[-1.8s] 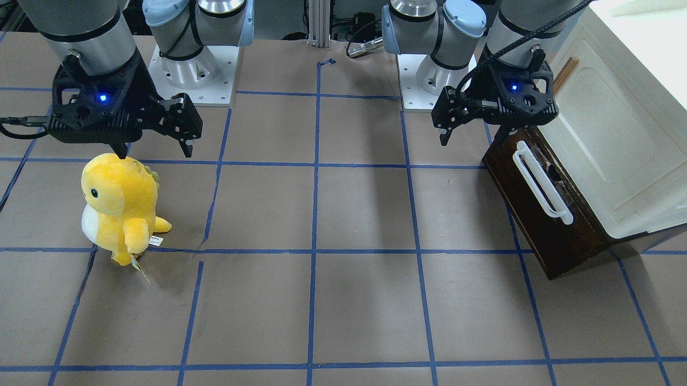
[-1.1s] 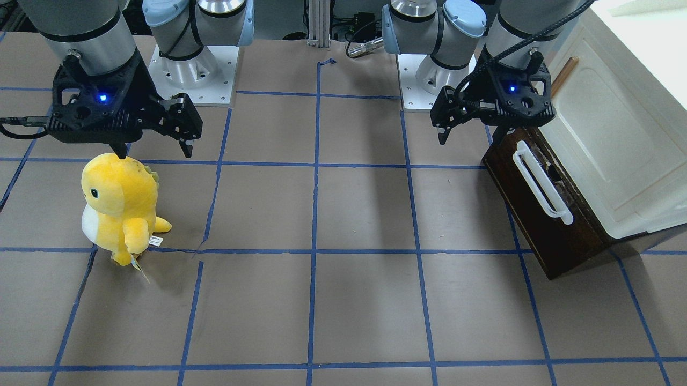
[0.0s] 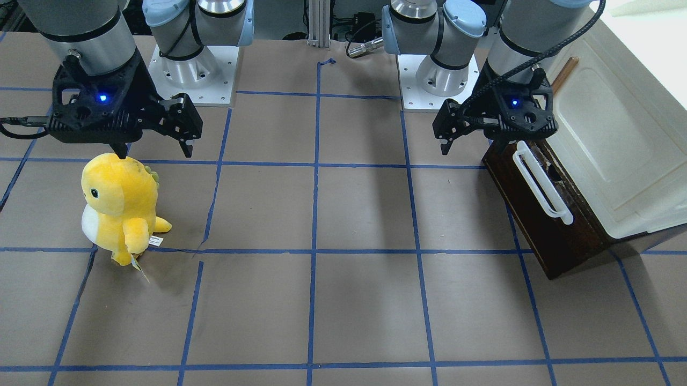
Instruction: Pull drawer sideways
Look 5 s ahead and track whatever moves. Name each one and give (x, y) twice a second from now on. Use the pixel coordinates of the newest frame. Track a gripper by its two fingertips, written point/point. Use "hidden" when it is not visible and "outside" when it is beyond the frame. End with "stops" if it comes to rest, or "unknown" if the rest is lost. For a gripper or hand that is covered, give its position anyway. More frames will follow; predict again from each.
robot's left gripper: (493, 152)/(445, 153) (487, 157)/(438, 158) (497, 164)/(449, 171) (505, 184)/(460, 198) (521, 197)/(479, 215) (527, 196)/(488, 216) (530, 184)/(496, 210) (538, 180)/(508, 206) (533, 177)/(507, 199) (533, 173)/(507, 194) (536, 171)/(510, 192)

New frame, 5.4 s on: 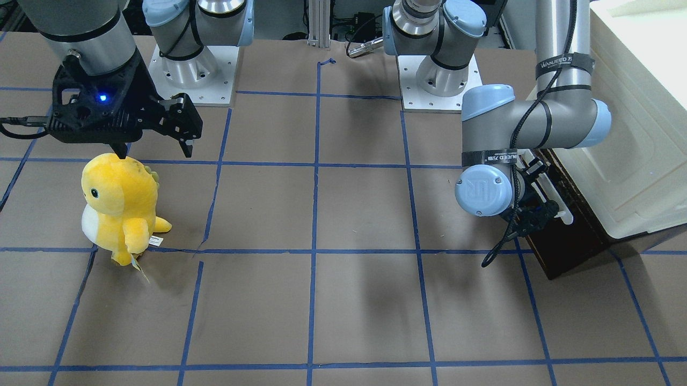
dark wooden drawer with white handle: (597, 178) (597, 178) (597, 178) (597, 178) (597, 178) (597, 178) (594, 179) (590, 180) (586, 181) (581, 182) (575, 184)
robot's left gripper: (534, 173)/(511, 192) (534, 175)/(514, 190) (533, 175)/(517, 187) (532, 177)/(520, 185) (532, 176)/(522, 183) (532, 177)/(525, 182) (529, 177)/(523, 182) (525, 180)/(518, 184) (521, 180)/(515, 184) (517, 180)/(511, 184) (509, 182)/(503, 186)

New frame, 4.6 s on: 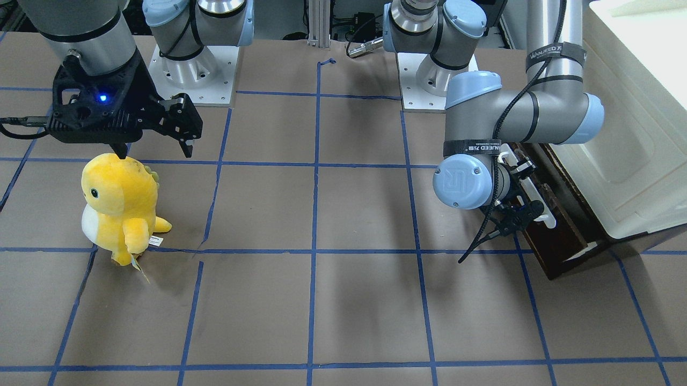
dark wooden drawer with white handle: (581, 182) (574, 184) (567, 186) (560, 188) (553, 189) (547, 190) (540, 192) (536, 194) stops
robot's left gripper: (516, 180)/(510, 184) (508, 182)/(502, 187) (501, 184)/(495, 188) (495, 184)/(489, 189) (491, 186)/(485, 190) (485, 186)/(479, 190) (477, 188)/(471, 192) (471, 191)/(465, 195) (469, 190)/(462, 195) (478, 179)/(445, 199) (472, 171)/(430, 193)

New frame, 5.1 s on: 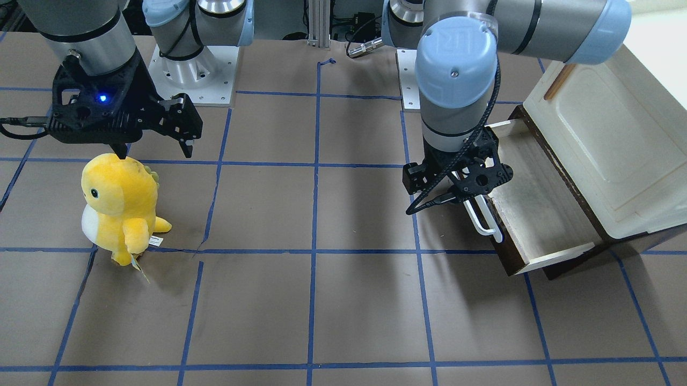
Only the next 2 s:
robot's left gripper: (472, 171)/(427, 192) (487, 173)/(436, 183) (495, 162)/(444, 168) (501, 159)/(447, 158) (498, 158)/(446, 156)

